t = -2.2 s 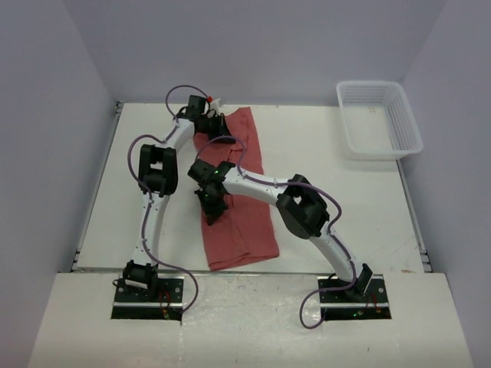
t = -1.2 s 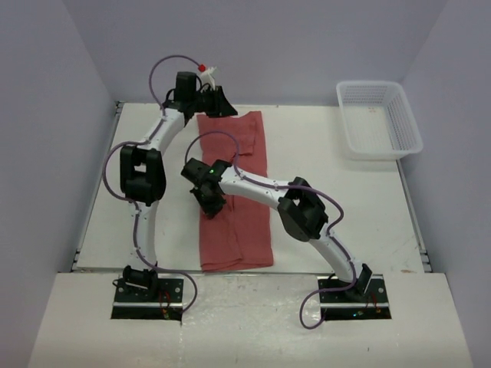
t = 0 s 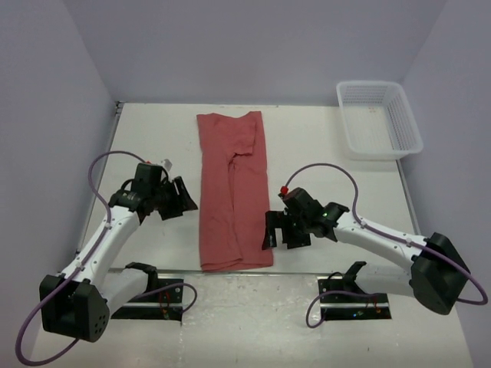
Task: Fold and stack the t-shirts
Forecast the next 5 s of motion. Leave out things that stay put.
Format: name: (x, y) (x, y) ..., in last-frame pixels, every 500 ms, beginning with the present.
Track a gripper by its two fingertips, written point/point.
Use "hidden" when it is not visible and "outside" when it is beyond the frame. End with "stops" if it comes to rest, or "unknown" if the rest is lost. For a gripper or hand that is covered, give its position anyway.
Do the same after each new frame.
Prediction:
robot's left gripper: (183, 212)/(197, 206) (184, 234)/(195, 229) (180, 238)/(192, 233) (179, 241)/(191, 236) (178, 238)/(190, 234) (178, 240)/(190, 236) (178, 239)/(190, 236) (185, 244)/(198, 242) (198, 261)/(212, 259) (201, 261)/(214, 259) (202, 266)/(213, 265)
robot's right gripper: (263, 247)/(286, 246) (262, 253)/(280, 256) (247, 257)/(262, 261) (253, 262)/(268, 267) (255, 260)/(268, 266) (267, 259)/(276, 265) (269, 262)/(269, 262) stops

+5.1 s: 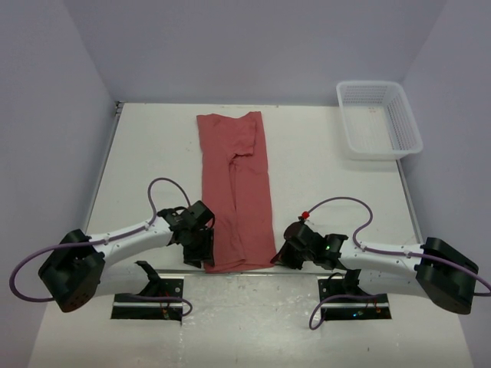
red t-shirt: (236, 192) (236, 192) (237, 194) (238, 195) (238, 186) (237, 175) (236, 170) (235, 168) stops
robot's left gripper: (202, 266)/(214, 264) (211, 265)/(211, 265) (208, 264)/(208, 264) (207, 265)/(207, 265) (217, 245)/(217, 245) (214, 217)/(214, 217) (216, 193)/(216, 193) (208, 185)/(208, 185) (208, 177)/(208, 177) (208, 175)/(211, 173) (196, 121)/(199, 121)
robot's right gripper: (273, 262)/(273, 262) (273, 262)/(273, 262) (274, 262)/(274, 262) (285, 263)/(285, 263) (278, 247)/(278, 247) (277, 198)/(277, 198) (267, 186)/(267, 186) (263, 169)/(263, 169) (263, 169)/(263, 169) (263, 163)/(264, 163) (267, 131)/(276, 130)

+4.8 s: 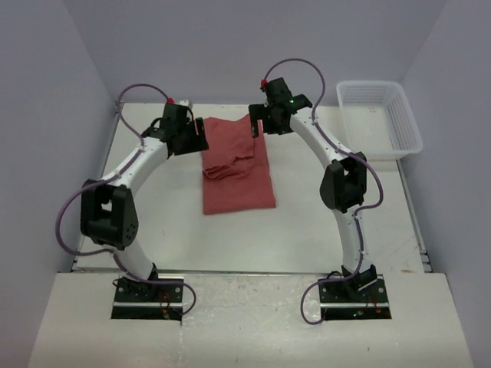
robot's left gripper: (191, 150)/(208, 147) (235, 172)/(235, 172) (244, 183)/(244, 183) (234, 171)/(234, 171) (232, 160)/(232, 160) (230, 145)/(230, 145) (233, 162)/(233, 162) (227, 175)/(227, 175) (227, 173)/(227, 173) (220, 165)/(220, 165) (216, 165)/(216, 165)
robot's right gripper: (255, 137)/(278, 134) (262, 169)/(262, 169) (252, 187)/(252, 187) (250, 194)/(250, 194) (249, 201)/(249, 201) (247, 196)/(247, 196) (245, 191)/(245, 191) (249, 197)/(249, 197) (249, 197)/(249, 197) stops

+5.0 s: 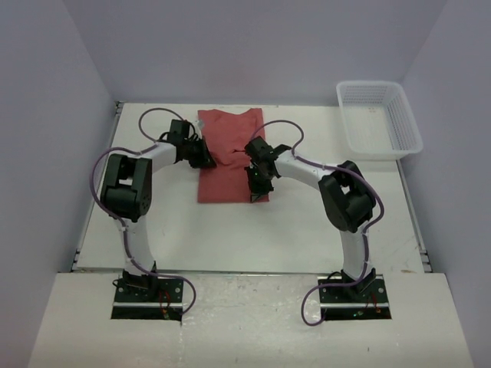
red t-shirt: (232, 156) (232, 156) (232, 156) (232, 155) (232, 155) (232, 154) (232, 154) (232, 153) (232, 153) (230, 163) (227, 183)
robot's left gripper: (216, 165)/(216, 165) (217, 151)/(217, 151) (224, 159)/(224, 159) (226, 158)/(226, 158) (219, 152)/(219, 152) (216, 149)/(216, 149) (214, 141)/(214, 141) (213, 169)/(213, 169) (204, 182)/(204, 182) (210, 195)/(210, 195) (200, 223)/(200, 223)
robot's right gripper: (252, 200)/(252, 200) (249, 179)/(249, 179) (255, 181)/(255, 181) (259, 194)/(259, 194) (260, 197)/(260, 197) (259, 197)/(259, 197) (258, 197)/(258, 197) (257, 196)/(257, 196) (257, 196)/(257, 196) (261, 200)/(261, 200) (266, 224)/(266, 224)

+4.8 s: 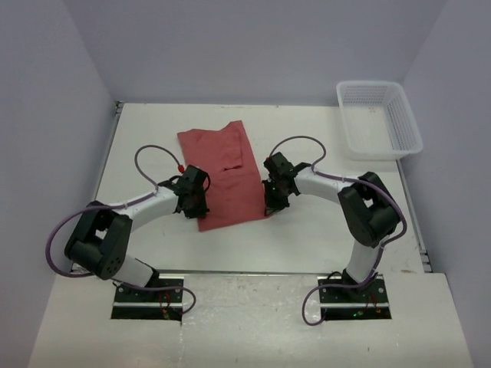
red t-shirt: (226, 177) (227, 194) (231, 199) stops
robot's left gripper: (204, 215)/(204, 215) (200, 234)/(200, 234) (197, 236)/(197, 236) (193, 218)/(193, 218) (197, 225)/(200, 224) (199, 228)/(202, 227) (200, 228)/(202, 227) (200, 225)/(203, 225) (200, 225)/(203, 224) (192, 241)/(200, 239) (191, 254)/(203, 251)
robot's right gripper: (266, 215)/(266, 215) (264, 239)/(264, 239) (262, 250)/(262, 250) (269, 243)/(276, 242) (273, 257)/(295, 258) (268, 255)/(285, 258) (262, 250)/(274, 254) (267, 247)/(278, 253) (271, 250)/(273, 251) (268, 250)/(268, 250) (267, 249)/(267, 249)

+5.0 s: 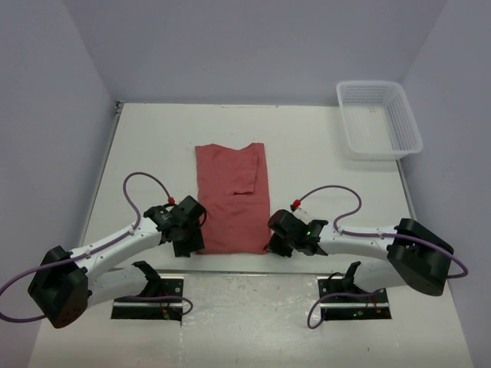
red t-shirt: (232, 200) (232, 200) (232, 200) (233, 200) (235, 201) (239, 205) (239, 204) (239, 193) (239, 183) (238, 180) (236, 175)
robot's left gripper: (191, 254)/(203, 251) (193, 254)/(205, 251) (196, 254)/(204, 252) (201, 252)/(203, 251) (201, 250)/(201, 250) (200, 248)/(200, 248) (200, 249)/(200, 249) (206, 208)/(206, 208) (206, 171)/(206, 171) (209, 166)/(209, 166) (210, 156)/(210, 156)
robot's right gripper: (267, 249)/(267, 249) (268, 249)/(268, 249) (268, 250)/(268, 250) (267, 250)/(267, 250) (272, 250)/(272, 250) (277, 255)/(277, 255) (278, 253)/(278, 253) (277, 209)/(277, 209) (272, 171)/(272, 171) (264, 164)/(264, 164) (265, 163)/(265, 163)

